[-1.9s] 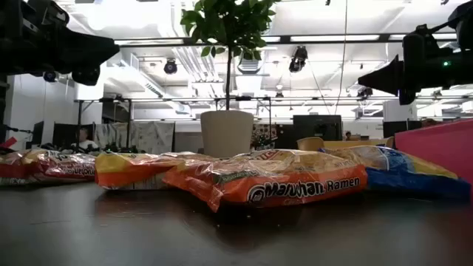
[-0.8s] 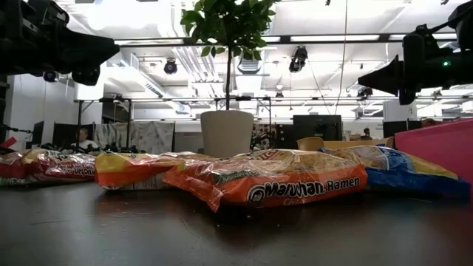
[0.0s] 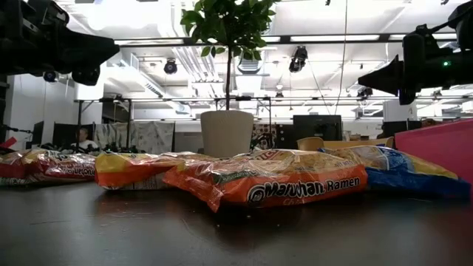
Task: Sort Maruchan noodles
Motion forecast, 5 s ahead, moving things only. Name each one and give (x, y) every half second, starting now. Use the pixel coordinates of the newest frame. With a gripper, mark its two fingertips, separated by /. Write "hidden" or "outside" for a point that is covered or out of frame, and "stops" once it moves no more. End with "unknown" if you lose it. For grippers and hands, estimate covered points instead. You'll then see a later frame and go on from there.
left gripper: (119, 49)/(117, 47) (119, 49)/(117, 47) (119, 49)/(117, 47) (118, 44)/(115, 40) (118, 40)/(113, 33) (117, 37)/(112, 29) outside outside outside (165, 30)/(161, 20) (178, 37)/(175, 26)
right gripper: (358, 81)/(359, 79) (358, 81)/(359, 79) (358, 81)/(359, 79) (358, 84)/(359, 81) (358, 87)/(359, 84) (359, 75)/(360, 71) (362, 39)/(363, 36) (342, 36)/(343, 32) (318, 58)/(318, 54) (333, 95)/(336, 98) (328, 105)/(335, 108)

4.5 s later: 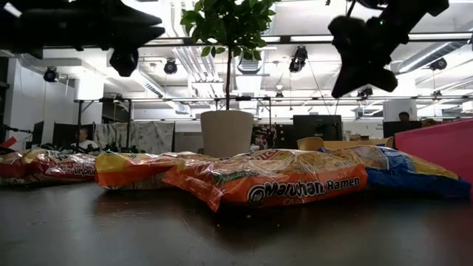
left gripper: (165, 30)/(161, 20) (178, 37)/(175, 26) (192, 43)/(190, 32) (200, 47)/(198, 35) (212, 53)/(211, 41) (229, 77)/(232, 66) (255, 126)/(266, 117) (266, 157)/(283, 150) (254, 162)/(274, 155) (248, 166)/(268, 159) (249, 165)/(267, 159)
right gripper: (333, 95)/(336, 98) (328, 105)/(335, 108) (324, 114)/(334, 118) (317, 118)/(333, 124) (319, 121)/(334, 126) (322, 129)/(338, 134) (325, 146)/(346, 150) (325, 155)/(347, 159) (320, 154)/(340, 159) (309, 154)/(328, 159) (295, 153)/(310, 159)

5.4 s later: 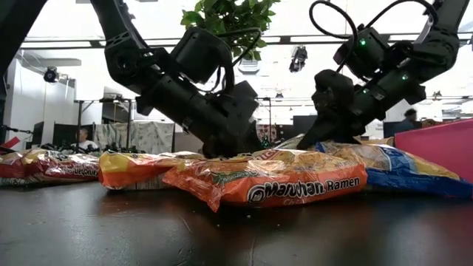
blue ramen packet: (303, 155) (300, 129) (312, 81) hidden hidden hidden hidden hidden hidden hidden hidden
left gripper: (253, 162)/(268, 155) (259, 130)/(265, 124) (250, 58)/(251, 50) (248, 54)/(250, 45) (247, 50)/(250, 41) (247, 51)/(250, 42) (248, 61)/(252, 52) (246, 66)/(250, 56) (208, 115)/(218, 102) (260, 136)/(266, 132) (251, 163)/(264, 156)
right gripper: (295, 149)/(310, 154) (294, 109)/(307, 117) (307, 59)/(319, 65) outside outside outside outside outside outside outside outside

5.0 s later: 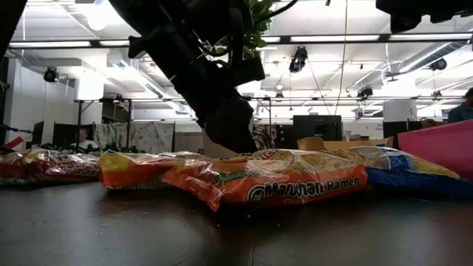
red ramen packet: hidden hidden (244, 159) (244, 159) (244, 159) (244, 159) (244, 159) (244, 159) (241, 158) (210, 118) (159, 53)
left gripper: (251, 163)/(264, 156) (245, 167)/(264, 158) (242, 168)/(263, 158) (244, 162)/(259, 154) (245, 156)/(255, 150) (247, 149)/(251, 146) (237, 160)/(250, 154) (227, 170)/(249, 162) (233, 168)/(247, 162) outside outside

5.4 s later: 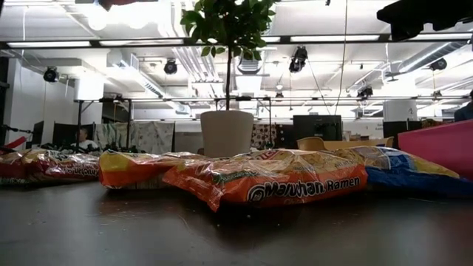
left gripper: outside outside outside outside outside outside outside (158, 65)/(162, 61) (157, 66)/(161, 62) (167, 71)/(172, 66) (174, 99)/(179, 95)

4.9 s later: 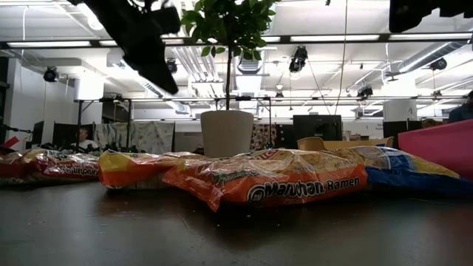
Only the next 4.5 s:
orange ramen packet: (158, 171) (158, 171) (158, 171) (156, 171) (152, 171) (148, 171) (131, 173) (109, 177) stops
left gripper: (173, 95)/(178, 90) (176, 117)/(185, 114) (184, 138)/(189, 135) (182, 144)/(186, 140) (178, 142)/(182, 138) (175, 144)/(179, 141) (199, 147)/(204, 143) (229, 130)/(237, 126) (222, 129)/(239, 126) (222, 132)/(241, 129)

